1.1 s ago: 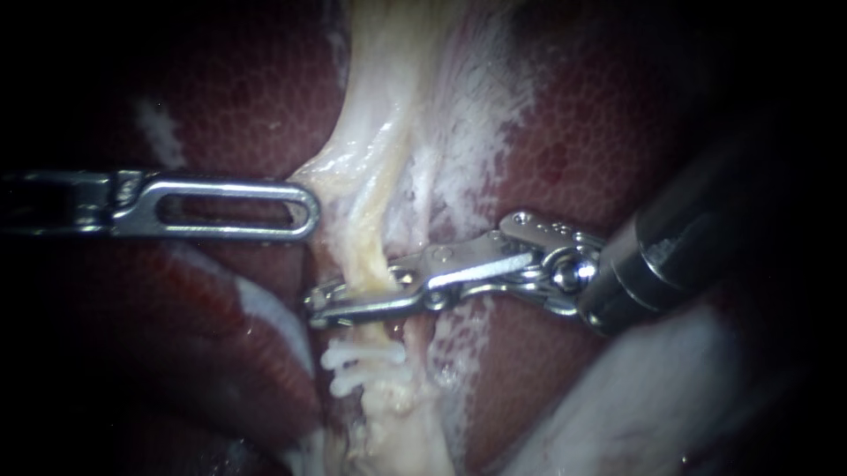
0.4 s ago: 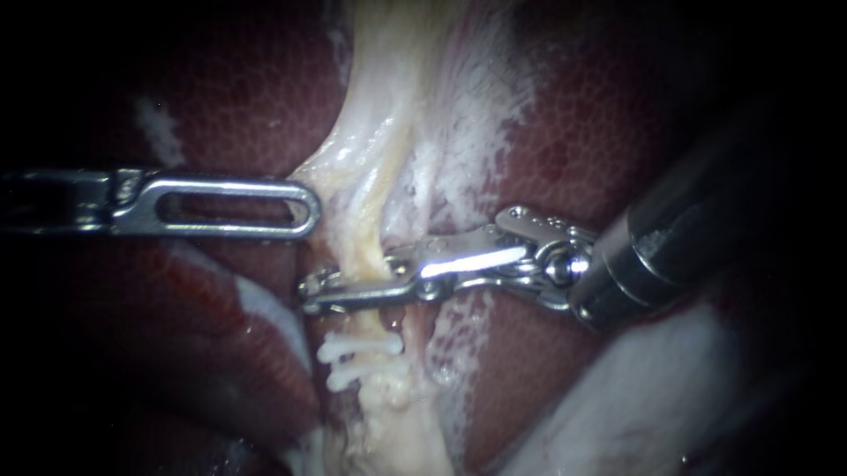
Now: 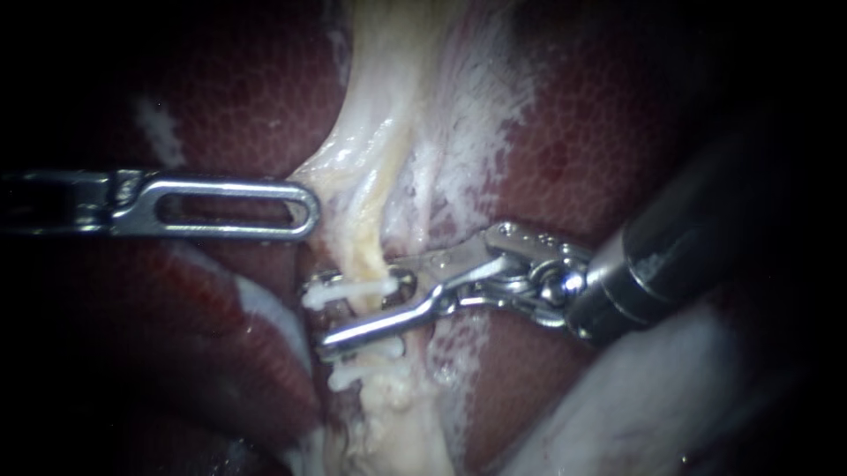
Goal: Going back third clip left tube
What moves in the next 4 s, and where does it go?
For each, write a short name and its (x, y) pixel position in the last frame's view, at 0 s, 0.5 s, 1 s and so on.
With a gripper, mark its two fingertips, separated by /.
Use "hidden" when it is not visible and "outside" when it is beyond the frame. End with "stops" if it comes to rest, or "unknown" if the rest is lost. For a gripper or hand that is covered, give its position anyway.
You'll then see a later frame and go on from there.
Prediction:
white surgical clip: (349, 291) (353, 286) (354, 289) (356, 291) (356, 291) (360, 291) (371, 291) (382, 290) (390, 288)
white surgical clip: (361, 349) (361, 346) (362, 346) (363, 348) (363, 348) (366, 348) (375, 348) (382, 347) (388, 346)
pale yellowish duct: (365, 255) (361, 253) (362, 254) (364, 255) (364, 255) (369, 256) (380, 257) (391, 257) (400, 258)
left gripper: (315, 205)/(319, 213) (314, 205)/(318, 213) (312, 205)/(316, 213) (312, 205)/(316, 213) (312, 205)/(316, 213) (317, 206)/(321, 214) (332, 210)/(335, 218) (350, 218)/(353, 225) (365, 223)/(368, 230)
right gripper: (306, 282)/(322, 350) (304, 270)/(327, 352) (373, 251)/(389, 335) (451, 236)/(468, 321) (499, 223)/(515, 313) (513, 220)/(530, 313) (517, 221)/(534, 314) (513, 221)/(530, 315) (510, 221)/(527, 316)

